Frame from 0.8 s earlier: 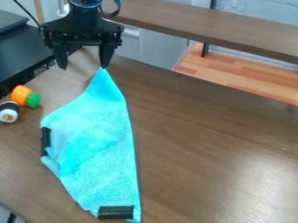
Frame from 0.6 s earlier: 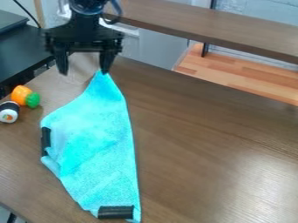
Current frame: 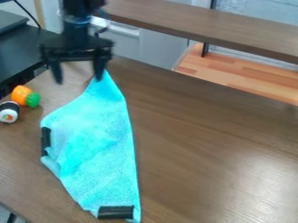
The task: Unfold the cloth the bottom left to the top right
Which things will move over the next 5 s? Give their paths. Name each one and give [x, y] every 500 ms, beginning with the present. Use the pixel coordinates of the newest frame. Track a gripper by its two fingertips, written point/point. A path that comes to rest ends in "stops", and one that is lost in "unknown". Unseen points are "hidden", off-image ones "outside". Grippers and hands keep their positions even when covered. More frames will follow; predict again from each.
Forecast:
black robot gripper: [60, 84]/[98, 81] [34, 101]/[72, 97] [28, 113]/[65, 110] [21, 127]/[57, 125] [15, 141]/[51, 139] [16, 144]/[51, 142] [21, 140]/[56, 138] [25, 139]/[59, 137] [33, 140]/[54, 138] [42, 140]/[49, 140] [53, 126]/[57, 125]

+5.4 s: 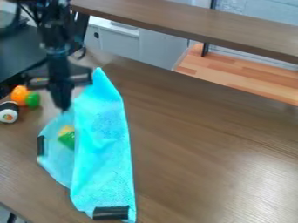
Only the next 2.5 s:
turquoise cloth: [94, 149] [96, 148] [98, 147] [110, 147] [123, 147] [127, 146]
black robot gripper: [63, 111]/[67, 110] [94, 106]/[98, 106] [125, 101]/[129, 101] [146, 102]/[150, 103] [164, 105]/[169, 105] [179, 107]/[183, 108]

